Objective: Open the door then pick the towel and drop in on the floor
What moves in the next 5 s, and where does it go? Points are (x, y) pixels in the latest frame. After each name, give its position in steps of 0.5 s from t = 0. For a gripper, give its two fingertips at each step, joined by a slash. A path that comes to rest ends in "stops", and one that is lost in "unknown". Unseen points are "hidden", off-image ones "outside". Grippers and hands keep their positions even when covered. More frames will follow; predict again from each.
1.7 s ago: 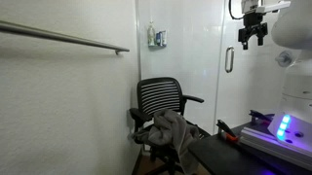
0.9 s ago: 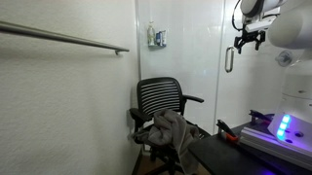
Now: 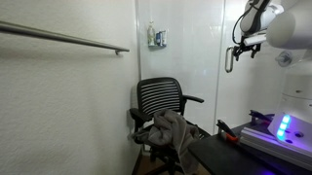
gripper: (251, 57)/(238, 60) (253, 54)/(240, 57) (251, 55)/(238, 58) (245, 57)/(233, 60) (241, 56)/(229, 58) (238, 56)/(226, 58) (235, 57)/(226, 59) (234, 60)/(230, 60) (234, 60)/(231, 60) (237, 60)/(234, 60) (254, 51)/(251, 53)

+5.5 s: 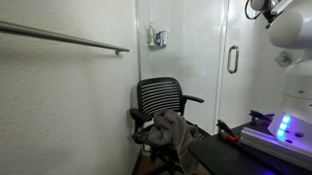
glass shower door: (256, 71) (255, 71) (254, 70) (254, 70) (254, 70) (254, 70) (254, 70) (255, 71) (257, 71) (260, 72) (263, 73)
gripper: (284, 29)/(281, 31) (274, 36)/(264, 41) (251, 51)/(238, 52) (240, 55)/(228, 57) (240, 56)/(228, 58) (235, 60)/(227, 61) (234, 60)/(231, 61) (235, 60)/(232, 61) (239, 60)/(236, 61) (244, 60)/(241, 61) (253, 60)/(249, 61)

